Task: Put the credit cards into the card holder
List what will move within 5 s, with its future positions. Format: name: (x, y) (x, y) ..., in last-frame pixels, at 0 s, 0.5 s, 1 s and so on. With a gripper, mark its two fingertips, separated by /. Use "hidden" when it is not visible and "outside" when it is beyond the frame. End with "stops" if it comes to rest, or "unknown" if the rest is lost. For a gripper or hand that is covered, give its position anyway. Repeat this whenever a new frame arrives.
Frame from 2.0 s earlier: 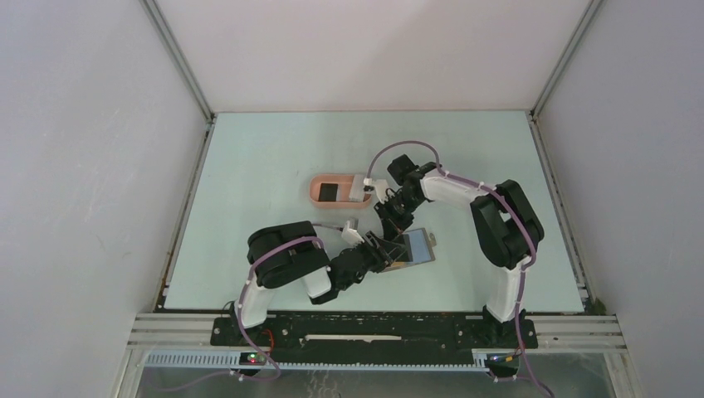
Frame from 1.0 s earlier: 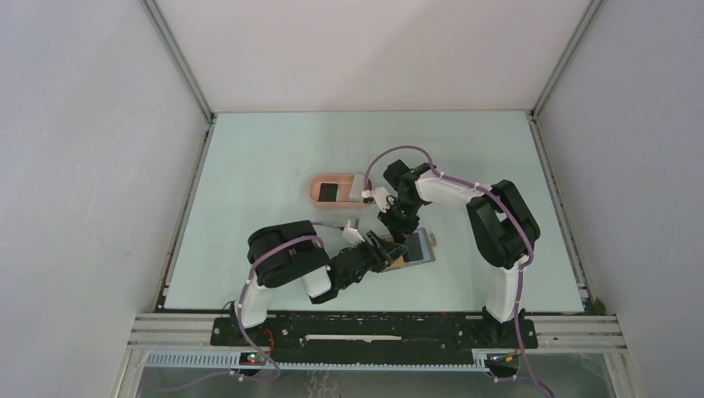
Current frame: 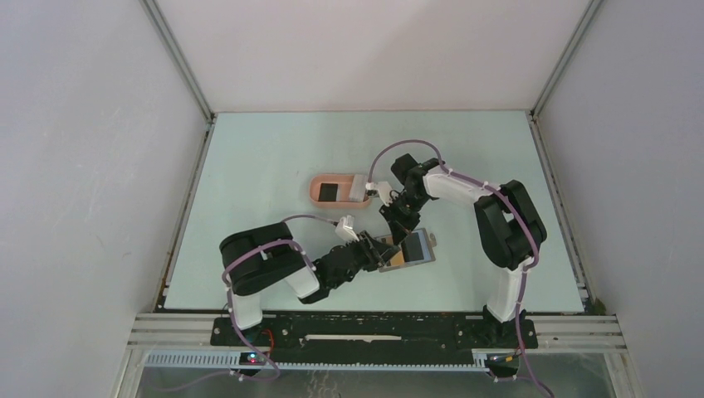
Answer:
robot's left gripper: (393, 248)/(398, 246) (388, 251)/(388, 251) (386, 250)/(386, 250) (385, 249)/(385, 249) (382, 245)/(384, 244) (364, 220)/(377, 226) (327, 207)/(357, 215) (331, 215)/(360, 223) stops
robot's right gripper: (396, 244)/(396, 243) (397, 245)/(397, 244) (399, 247)/(400, 246) (402, 246)/(403, 245) (407, 231)/(407, 230) (425, 211)/(440, 190) (421, 236)/(434, 225) (422, 242)/(432, 238) stops

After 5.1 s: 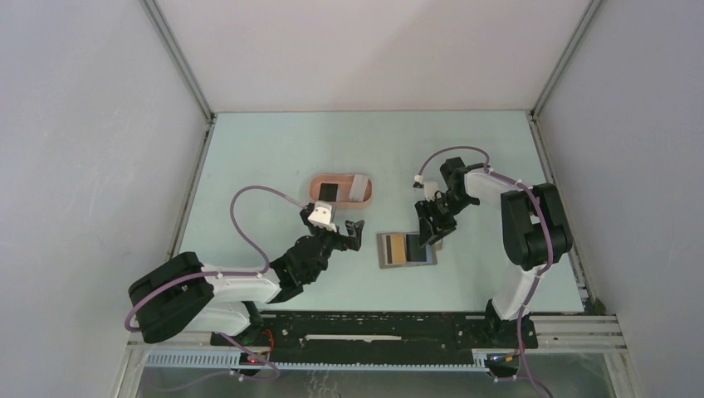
black credit card: (416, 248) (410, 250) (406, 249) (404, 248) (402, 248) (395, 249) (389, 251) stops
robot's left gripper: (333, 212)/(361, 220) (333, 212)/(361, 220) (333, 212)/(362, 219) (333, 212)/(362, 219) (333, 212)/(362, 219) (332, 213)/(360, 220) (330, 214)/(358, 221) (330, 213)/(358, 220) (329, 214)/(357, 221) (314, 194)/(340, 195) (335, 166)/(356, 165)
robot's right gripper: (420, 245)/(429, 243) (418, 244)/(424, 243) (413, 241)/(418, 241) (409, 239)/(412, 240) (404, 238)/(408, 239) (395, 247)/(400, 249) (386, 251)/(392, 252) (402, 241)/(408, 238) (406, 229)/(409, 226) (410, 222)/(410, 222) (403, 208)/(414, 185)

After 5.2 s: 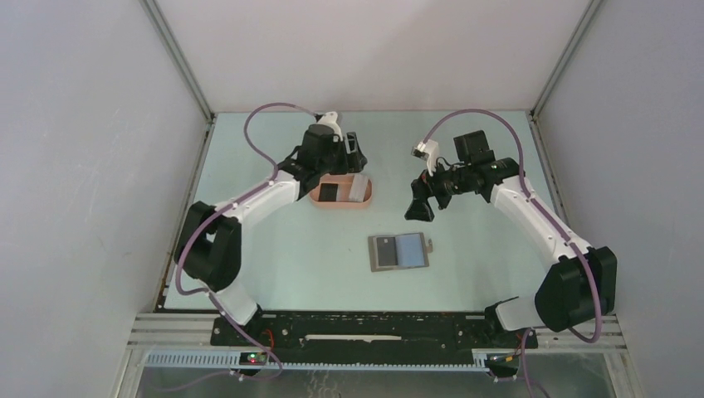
black credit card: hidden hidden hidden hidden hidden hidden hidden (358, 188) (358, 203) (359, 217) (364, 224)
robot's left gripper: (345, 162)/(365, 161) (351, 177)/(370, 176) (348, 188)/(368, 187) (352, 190)/(370, 189) (354, 185)/(369, 184) (356, 182)/(365, 181) (360, 181)/(361, 181) (353, 180)/(353, 180) (346, 178)/(346, 178) (349, 209)/(349, 209) (356, 220)/(356, 220)
robot's right gripper: (406, 216)/(417, 197) (404, 220)/(416, 203) (404, 220)/(416, 203) (405, 221)/(416, 204) (405, 221)/(417, 205) (406, 220)/(417, 204) (406, 220)/(418, 204) (407, 220)/(418, 205) (408, 221)/(418, 204) (415, 226)/(416, 204) (407, 235)/(403, 216)

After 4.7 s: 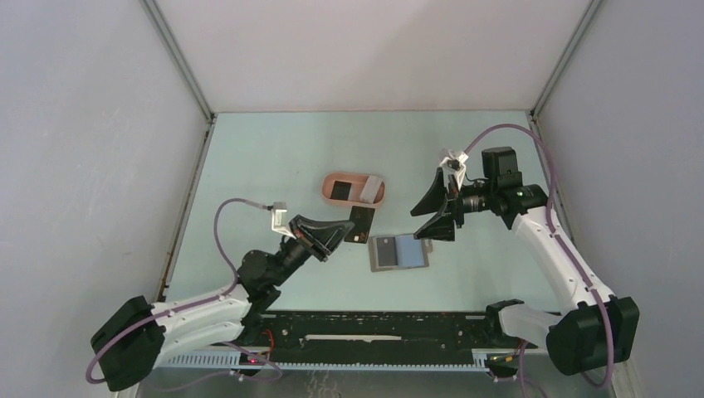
black credit card: (360, 224) (367, 224) (373, 225) (378, 227) (384, 228) (391, 233) (404, 242) stops
robot's left gripper: (352, 221)/(352, 221) (360, 222)/(360, 222) (370, 226)/(370, 226) (374, 224)/(374, 224) (377, 224)/(377, 224) (364, 221)/(371, 229) (362, 240)/(374, 247) (368, 246)/(379, 251) (376, 246)/(381, 248) (382, 247)/(382, 247) (382, 249)/(382, 249)
robot's right gripper: (414, 233)/(411, 213) (402, 233)/(400, 218) (396, 224)/(395, 215) (392, 224)/(391, 219) (391, 221)/(391, 220) (400, 226)/(400, 226) (410, 236)/(410, 236) stops

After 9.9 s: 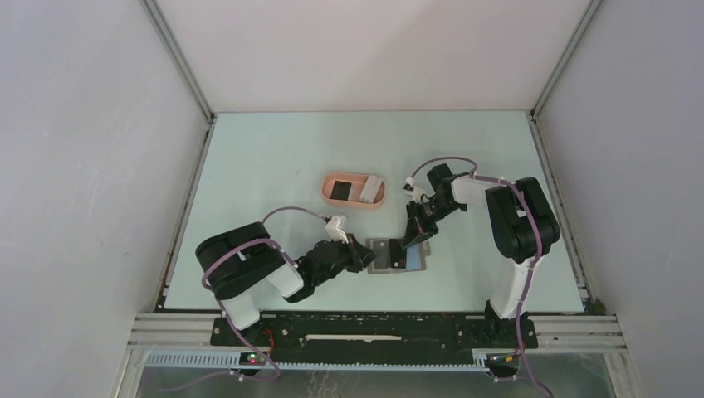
robot's right gripper: (403, 247)/(403, 247) (402, 247)/(402, 247) (402, 248)/(402, 248) (398, 248)/(398, 248) (392, 249)/(396, 250) (393, 247)/(400, 247) (395, 248)/(402, 246) (398, 251)/(402, 250) (397, 255)/(399, 255) (393, 258)/(395, 257) (391, 258)/(394, 257)

